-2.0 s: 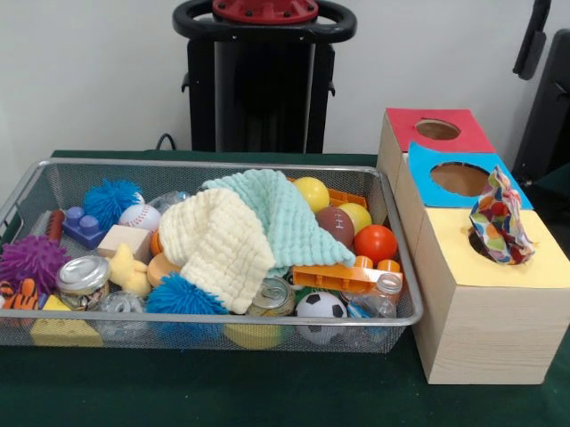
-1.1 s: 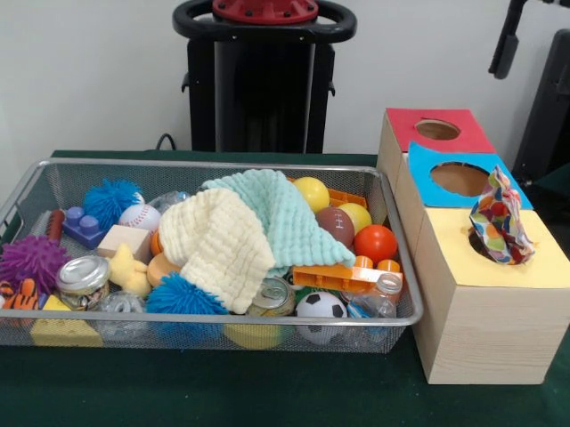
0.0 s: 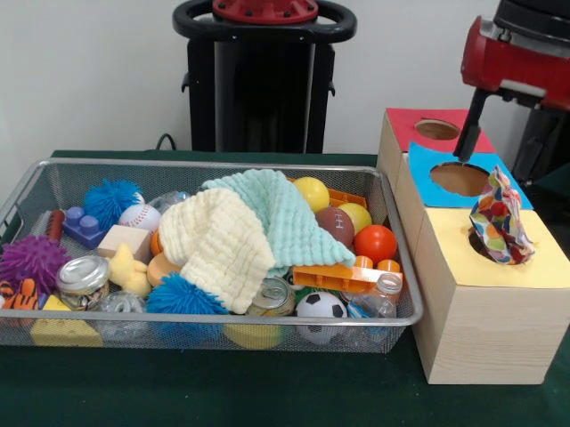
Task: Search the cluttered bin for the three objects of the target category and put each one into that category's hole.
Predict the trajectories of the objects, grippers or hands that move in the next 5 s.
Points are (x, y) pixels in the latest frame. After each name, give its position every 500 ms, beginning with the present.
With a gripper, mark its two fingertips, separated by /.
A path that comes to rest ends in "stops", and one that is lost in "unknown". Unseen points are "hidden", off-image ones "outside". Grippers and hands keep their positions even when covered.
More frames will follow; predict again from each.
multicolored patterned cloth: (501, 218) (501, 220) (501, 221) (500, 221) (501, 221) (501, 222) (499, 230) (500, 235) (502, 245) hidden hidden
gripper: (504, 171)/(460, 159) (473, 185)/(473, 185) (492, 198)/(492, 198) (497, 204)/(497, 204) (492, 182)/(492, 182) (480, 201)/(480, 201) (468, 228)/(468, 228) (475, 234)/(475, 234) (482, 250)/(482, 250) (471, 276)/(471, 276) (470, 277)/(470, 277)

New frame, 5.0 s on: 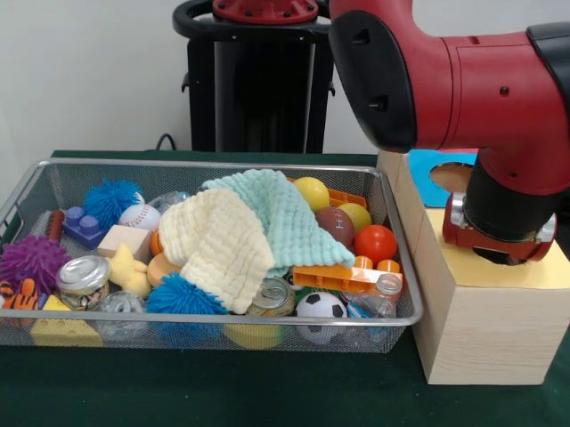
gripper: (470, 277)/(470, 277) (488, 282)/(460, 277) (483, 284)/(464, 280) (473, 283)/(473, 283) (473, 284)/(473, 284) (473, 284)/(473, 284) (472, 283)/(472, 283) (484, 280)/(484, 280) (495, 258)/(495, 258) (518, 255)/(518, 255) (520, 240)/(520, 240)

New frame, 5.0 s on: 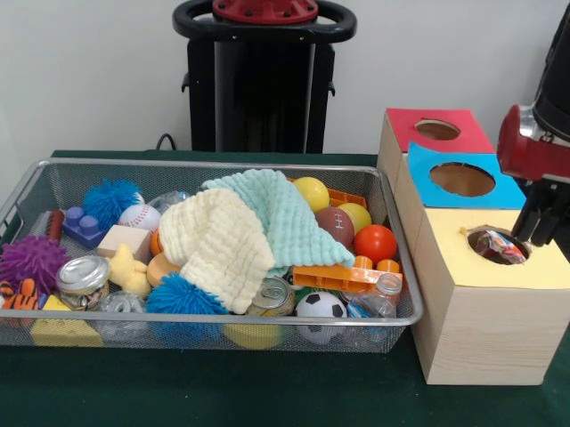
gripper: (520, 240)/(520, 240) (515, 233)/(515, 233) (509, 243)/(509, 243) (505, 261)/(505, 261) (504, 260)/(504, 260) (504, 260)/(504, 260) (501, 258)/(501, 258) (473, 244)/(473, 244) (468, 238)/(468, 238) (470, 243)/(470, 243) (476, 247)/(476, 247)

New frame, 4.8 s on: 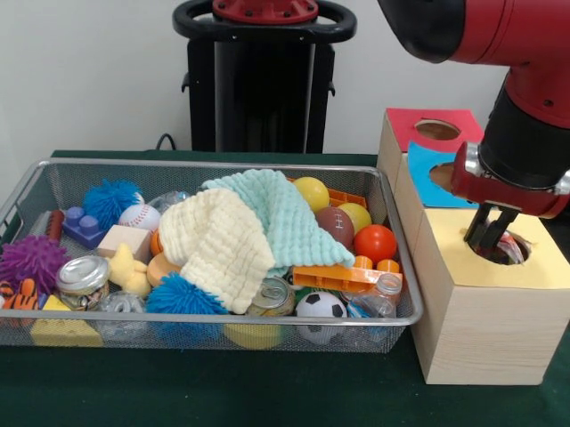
gripper: (471, 244)/(471, 244) (485, 250)/(485, 250) (497, 240)/(497, 240) (508, 225)/(508, 225) (510, 226)/(510, 226) (514, 225)/(514, 225) (515, 226)/(515, 226) (510, 233)/(510, 233) stops

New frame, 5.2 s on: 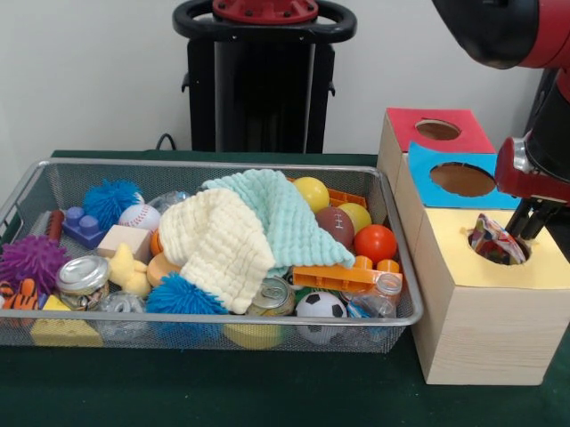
multicolored patterned cloth: (496, 241) (496, 241) (495, 241) (494, 242) (493, 242) (493, 242) (492, 242) (490, 242) (476, 246) hidden hidden
gripper: (511, 235)/(511, 235) (511, 235)/(511, 235) (510, 236)/(510, 236) (510, 238)/(510, 238) (510, 240)/(510, 240) (510, 240)/(510, 240) (509, 241)/(509, 241) (508, 242)/(508, 242) (470, 280)/(470, 280) (455, 291)/(455, 291) (456, 292)/(456, 292)

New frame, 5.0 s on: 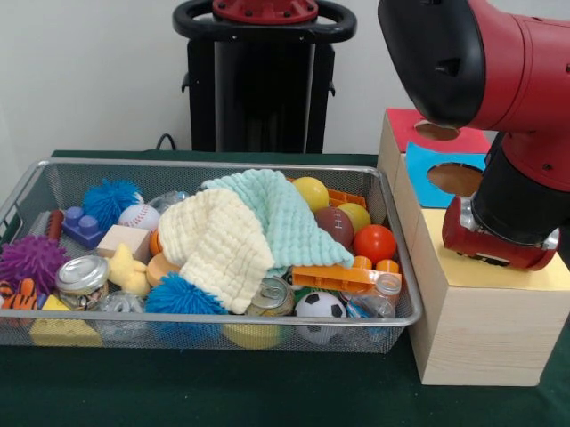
gripper: (456, 292)/(456, 292) (464, 295)/(458, 293) (460, 295)/(459, 294) (459, 294)/(459, 294) (460, 294)/(460, 294) (462, 291)/(462, 291) (471, 282)/(471, 282) (485, 263)/(485, 263) (495, 260)/(495, 260) (510, 240)/(510, 240) (501, 211)/(501, 211)

